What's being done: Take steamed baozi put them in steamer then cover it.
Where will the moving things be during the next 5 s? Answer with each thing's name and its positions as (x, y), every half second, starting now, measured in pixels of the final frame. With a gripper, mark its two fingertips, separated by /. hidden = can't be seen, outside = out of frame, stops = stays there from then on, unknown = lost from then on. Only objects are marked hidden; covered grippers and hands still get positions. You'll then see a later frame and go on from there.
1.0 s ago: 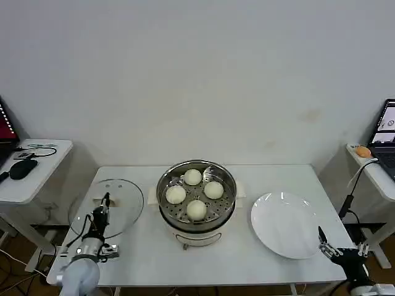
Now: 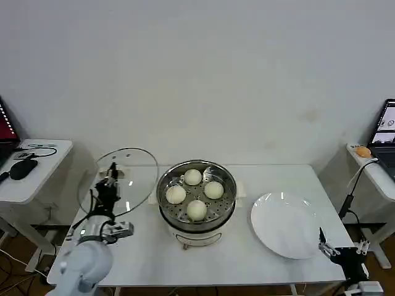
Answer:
glass lid with cream handle: (118, 182) (139, 183) (161, 184) (182, 184) (188, 187) (194, 189) stops
robot's left gripper: (118, 164)/(118, 164) (152, 166)/(152, 166) (175, 165)/(175, 165) (190, 166)/(190, 166) (199, 170)/(199, 170) (204, 173)/(204, 173) (205, 173)/(205, 173) (205, 166)/(205, 181) (204, 167)/(205, 182) (197, 168)/(200, 183) (160, 169)/(179, 182)
robot's right gripper: (323, 224)/(351, 222) (310, 221)/(337, 218) (304, 224)/(329, 220) (298, 224)/(322, 220) (295, 225)/(319, 222) (293, 227)/(317, 223) (291, 228)/(315, 223) (290, 228)/(313, 224) (290, 229)/(313, 224) (293, 228)/(316, 224) (289, 225)/(314, 222)

